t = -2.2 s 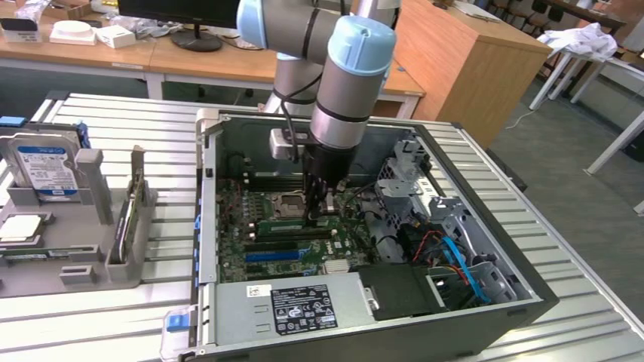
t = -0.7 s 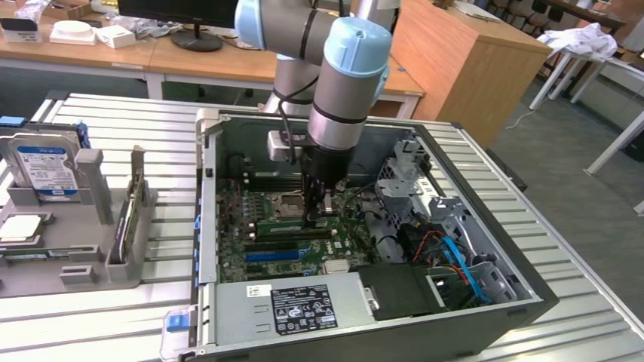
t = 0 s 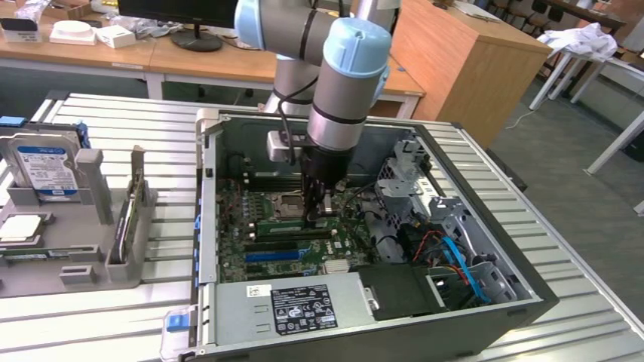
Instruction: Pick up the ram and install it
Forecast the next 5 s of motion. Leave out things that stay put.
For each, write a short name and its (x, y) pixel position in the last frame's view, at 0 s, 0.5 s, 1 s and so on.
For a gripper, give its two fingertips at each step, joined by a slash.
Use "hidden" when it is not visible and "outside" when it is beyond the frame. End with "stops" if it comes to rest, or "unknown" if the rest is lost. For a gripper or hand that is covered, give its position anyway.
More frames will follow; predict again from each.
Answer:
gripper: (307, 226)/(307, 226) (307, 226)/(307, 227) (307, 227)/(307, 228) (307, 227)/(307, 228) (307, 227)/(307, 228) (307, 227)/(307, 228) (307, 227)/(307, 228) (307, 227)/(307, 228) (306, 226)/(307, 230) (307, 220)/(309, 227) (313, 214)/(316, 221)

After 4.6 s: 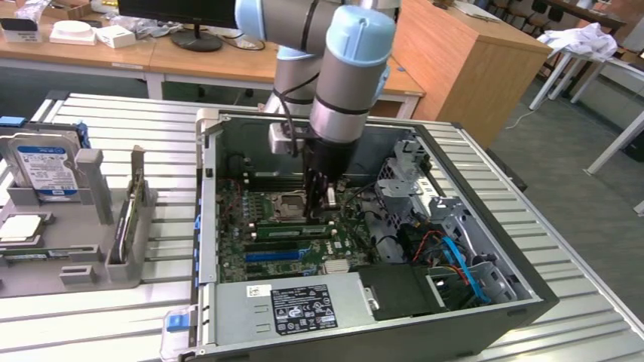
gripper: (308, 218)/(311, 225) (314, 213)/(316, 220) (317, 212)/(319, 219) (317, 212)/(319, 219) (317, 215)/(317, 215) (317, 215)/(317, 215) (317, 215)/(317, 215) (318, 215)/(318, 216) (322, 216)/(322, 216) stops

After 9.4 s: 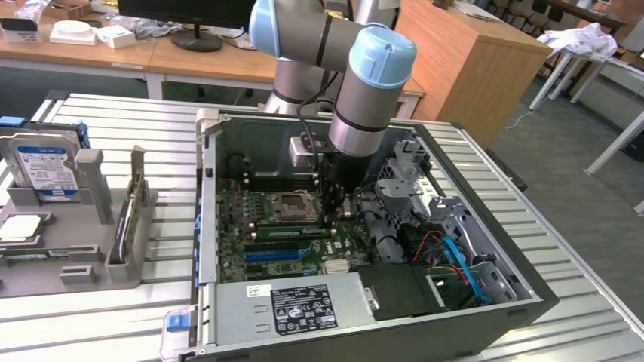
gripper: (324, 227)/(324, 227) (323, 227)/(323, 228) (324, 226)/(324, 226) (318, 222)/(318, 223) (305, 223)/(305, 223) (292, 223)/(292, 223) (279, 224)/(279, 224) (275, 227)/(275, 227) stops

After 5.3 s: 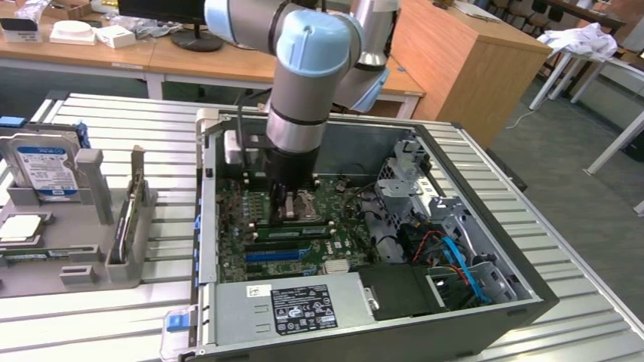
gripper: (274, 228)/(274, 228) (284, 221)/(284, 221) (297, 218)/(297, 218) (304, 217)/(304, 217) stops

